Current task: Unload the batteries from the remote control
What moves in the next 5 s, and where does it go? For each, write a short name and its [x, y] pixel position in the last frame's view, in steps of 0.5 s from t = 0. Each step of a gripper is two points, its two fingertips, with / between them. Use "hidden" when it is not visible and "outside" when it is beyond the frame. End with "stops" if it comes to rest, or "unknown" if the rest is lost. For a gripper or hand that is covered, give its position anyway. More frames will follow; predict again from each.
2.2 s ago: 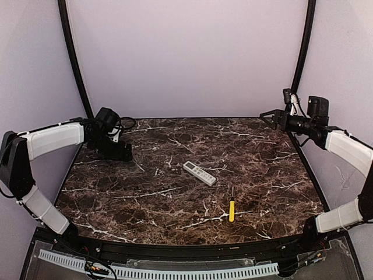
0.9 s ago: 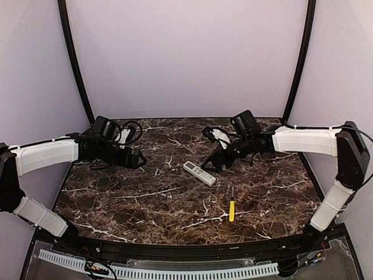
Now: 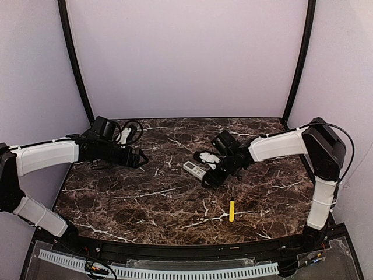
white remote control: [199, 173] [197, 174] [193, 165] [188, 151] [187, 152] [185, 151] [184, 151] [184, 149] [183, 147] [183, 142] [182, 142]
robot's left gripper: [133, 159]/[148, 161] [134, 158]/[149, 160] [143, 153]/[154, 157] [160, 136]/[163, 142] [170, 141]/[168, 144] [174, 144]/[172, 146] [176, 145]/[176, 146] [172, 150]/[175, 146] [171, 144]/[174, 138] [172, 143]/[174, 136] [170, 141]/[172, 135]
robot's right gripper: [203, 186]/[211, 175] [205, 184]/[209, 178] [200, 177]/[204, 173] [202, 164]/[203, 162] [202, 163]/[201, 161] [200, 163]/[199, 161] [199, 163]/[199, 158] [194, 153]/[200, 139] [188, 155]/[197, 137] [187, 151]/[192, 138] [188, 148]/[189, 143]

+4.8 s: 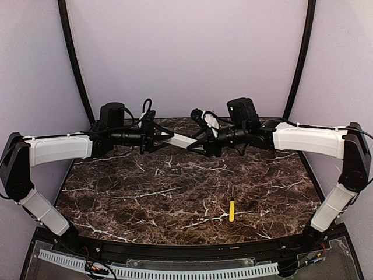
white remote control: [182, 142] [181, 141] [190, 147] [199, 152] [199, 152] [197, 153] [197, 154] [195, 155] [195, 158] [189, 156] [184, 152]
white battery cover: [196, 145] [195, 145] [205, 151] [215, 156] [215, 156] [213, 157] [213, 157] [211, 159] [210, 161] [203, 157] [197, 153]
robot's left gripper: [171, 142]/[173, 135] [170, 142]/[171, 135] [159, 144]/[167, 139] [172, 142]/[173, 141] [178, 144]/[174, 144] [184, 154]/[182, 153] [187, 155]/[187, 154] [188, 154]/[188, 154] [189, 154]/[189, 153] [184, 156]/[184, 156] [177, 148]/[178, 146]
robot's right gripper: [188, 149]/[191, 140] [188, 148]/[189, 144] [201, 157]/[202, 155] [206, 158]/[205, 158] [205, 158]/[204, 158] [204, 158]/[203, 158] [203, 159]/[202, 159] [202, 160]/[201, 161] [200, 156]/[198, 159] [200, 143]/[204, 148] [207, 130]/[215, 137]

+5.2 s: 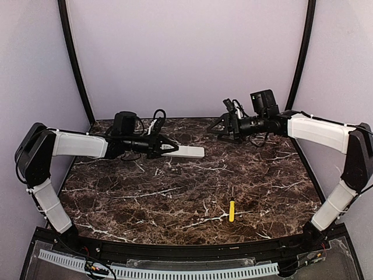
white remote control: [183, 151] [184, 146] [187, 145] stops
white battery cover: [196, 151] [198, 145] [201, 144] stops
robot's left gripper: [176, 150]/[177, 148] [178, 145]/[179, 143] [182, 146]/[182, 144] stops
robot's right gripper: [208, 131]/[218, 138] [209, 135]/[220, 143] [205, 138]/[215, 147] [197, 143]/[207, 151] [196, 144]/[204, 151] [194, 144]/[202, 150] [194, 143]/[200, 149] [194, 144]/[199, 149] [195, 145]/[197, 148] [195, 144]/[197, 147] [194, 147]/[197, 151]

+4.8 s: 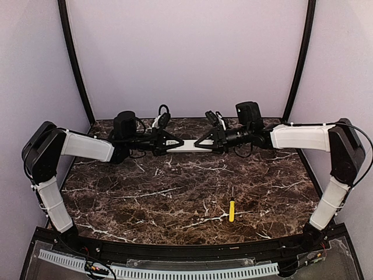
robot's right gripper: [195, 146]/[197, 149] [194, 146]/[198, 152] [199, 143]/[202, 148] [202, 146]/[204, 149] [204, 145]/[206, 148] [206, 146]/[208, 150] [210, 144]/[212, 148] [211, 147]/[213, 150] [211, 146]/[214, 149] [212, 147]/[213, 148] [212, 146]/[212, 146]

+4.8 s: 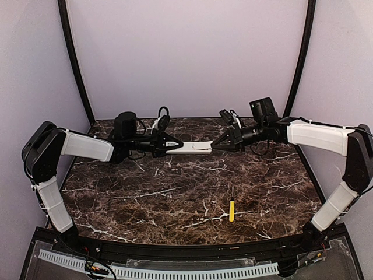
white remote control: [188, 148] [188, 148] [188, 149] [186, 156] [184, 164] [181, 171] [179, 178] [177, 180] [177, 180] [176, 179] [174, 184]
white battery cover: [203, 145] [203, 145] [205, 142] [219, 144] [234, 148] [242, 160] [245, 173] [244, 175] hidden hidden hidden
robot's left gripper: [182, 148]/[182, 146] [182, 148]/[182, 146] [182, 149]/[182, 147] [181, 153]/[182, 151] [178, 163]/[179, 161] [175, 170]/[176, 168] [173, 176]/[174, 175] [170, 178]/[172, 178] [171, 177]/[173, 177] [170, 177]/[172, 177] [167, 182]/[171, 182]
robot's right gripper: [212, 146]/[213, 147] [212, 146]/[212, 146] [213, 143]/[214, 143] [223, 137]/[223, 137] [236, 146]/[237, 146] [248, 164]/[249, 164] [239, 171]/[245, 170] [228, 175]/[242, 175] [222, 197]/[239, 197] [221, 212]/[236, 212] [225, 216]/[236, 215]

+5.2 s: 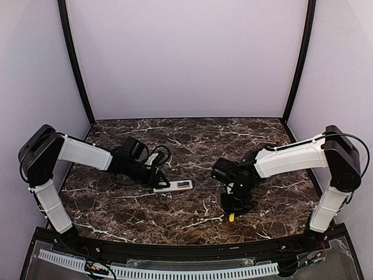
yellow-handled screwdriver: [232, 206] [232, 206] [234, 205] [229, 194] [215, 173] [204, 164] [201, 161] [199, 157] [199, 150] [199, 140] [198, 127]
robot's left gripper: [162, 185]/[169, 185] [154, 181]/[169, 183] [152, 172]/[168, 175] [154, 165]/[168, 168] [168, 159]/[178, 159] [184, 150]/[188, 147] [193, 149]/[195, 146] [196, 148]/[198, 145] [196, 146]/[197, 146] [196, 144]/[196, 144] [190, 114]/[190, 113]
robot's right gripper: [225, 216]/[236, 215] [226, 216]/[236, 215] [231, 215]/[235, 215] [229, 205]/[232, 204] [217, 184]/[220, 183] [208, 175]/[211, 172] [204, 172]/[207, 170] [203, 168]/[206, 166] [203, 168]/[206, 166] [195, 169]/[215, 158] [206, 123]/[221, 131]

